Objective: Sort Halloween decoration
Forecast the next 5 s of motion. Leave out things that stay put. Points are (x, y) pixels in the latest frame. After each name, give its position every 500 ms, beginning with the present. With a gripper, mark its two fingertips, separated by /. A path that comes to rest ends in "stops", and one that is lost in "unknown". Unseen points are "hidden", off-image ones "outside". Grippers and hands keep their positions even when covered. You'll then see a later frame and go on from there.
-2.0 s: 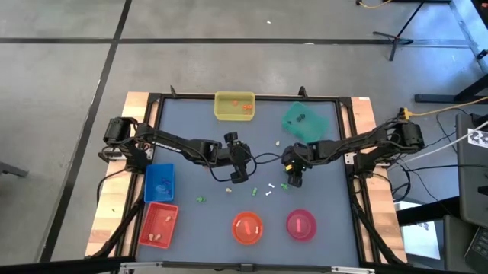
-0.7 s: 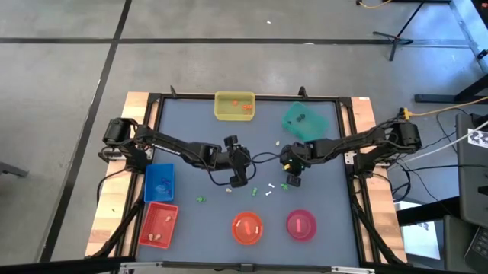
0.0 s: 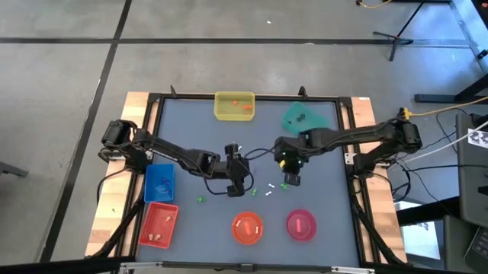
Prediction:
robot's left gripper: (249, 164)/(250, 173) (247, 169)/(247, 179) (247, 171)/(247, 180) (246, 181)/(245, 191) (236, 183)/(235, 192) (233, 185)/(232, 194) (230, 185)/(229, 194) stops
robot's right gripper: (284, 173)/(284, 171) (286, 202)/(286, 200) (296, 225)/(296, 222) (297, 226)/(296, 222) (297, 228)/(296, 220) stops

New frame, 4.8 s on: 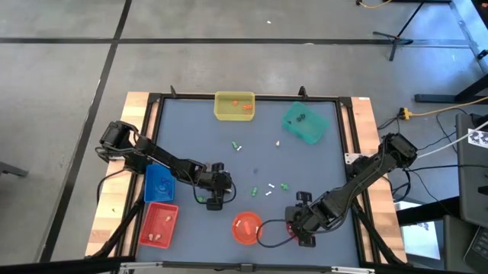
robot's left gripper: (230, 189)/(230, 191) (230, 189)/(230, 191) (236, 196)/(236, 198) (219, 209)/(218, 211) (187, 220)/(187, 222) (164, 223)/(164, 225) (160, 222)/(161, 227) (165, 217)/(167, 225) (169, 214)/(171, 223) stops
robot's right gripper: (295, 226)/(294, 218) (293, 227)/(293, 220) (288, 231)/(288, 223) (286, 227)/(285, 219) (286, 227)/(285, 219) (286, 227)/(285, 219) (286, 227)/(285, 219) (284, 225)/(284, 217) (269, 196)/(271, 188) (272, 187)/(275, 181) (271, 188)/(273, 182)

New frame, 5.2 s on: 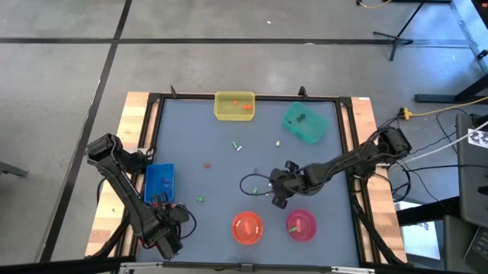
robot's left gripper: (170, 216)/(172, 225) (171, 216)/(173, 224) (171, 216)/(173, 224) (171, 216)/(173, 224) (171, 216)/(173, 225) (171, 216)/(174, 224) (176, 212)/(179, 221) (177, 212)/(180, 221) (178, 213)/(180, 221) (190, 208)/(193, 217) (234, 182)/(238, 190)
robot's right gripper: (273, 188)/(275, 182) (271, 189)/(273, 183) (272, 188)/(273, 186) (272, 188)/(272, 187) (262, 193)/(262, 192) (252, 209)/(252, 208) (256, 226)/(256, 225) (254, 228)/(254, 227) (254, 231)/(254, 224) (260, 233)/(258, 224) (271, 208)/(271, 199)

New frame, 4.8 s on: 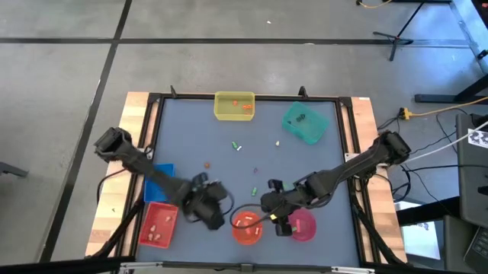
robot's left gripper: (217, 195)/(220, 204) (241, 161)/(246, 168) (251, 159)/(256, 164) (253, 165)/(258, 169) (253, 165)/(258, 170) (252, 165)/(257, 170) (252, 165)/(257, 169) (250, 165)/(255, 170) (251, 165)/(256, 169) (253, 164)/(258, 170) (255, 164)/(256, 171)
robot's right gripper: (265, 219)/(263, 210) (278, 197)/(278, 188) stops

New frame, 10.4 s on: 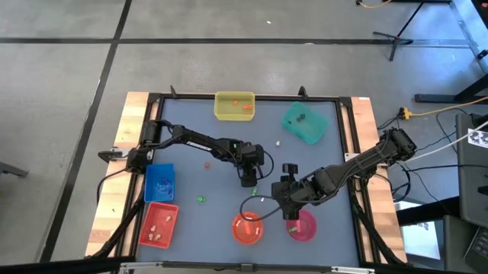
robot's left gripper: (255, 166)/(256, 172) (254, 168)/(254, 170) (254, 169)/(255, 170) (256, 169)/(256, 171) (254, 172)/(254, 173) (245, 168)/(245, 169) stops
robot's right gripper: (276, 196)/(276, 187) (276, 196)/(276, 187) (276, 196)/(276, 187) (276, 196)/(276, 187) (276, 196)/(276, 187) (276, 196)/(277, 187) (278, 200)/(278, 191) (302, 227)/(304, 218) (321, 238)/(324, 231) (324, 235)/(327, 229) (326, 235)/(330, 229)

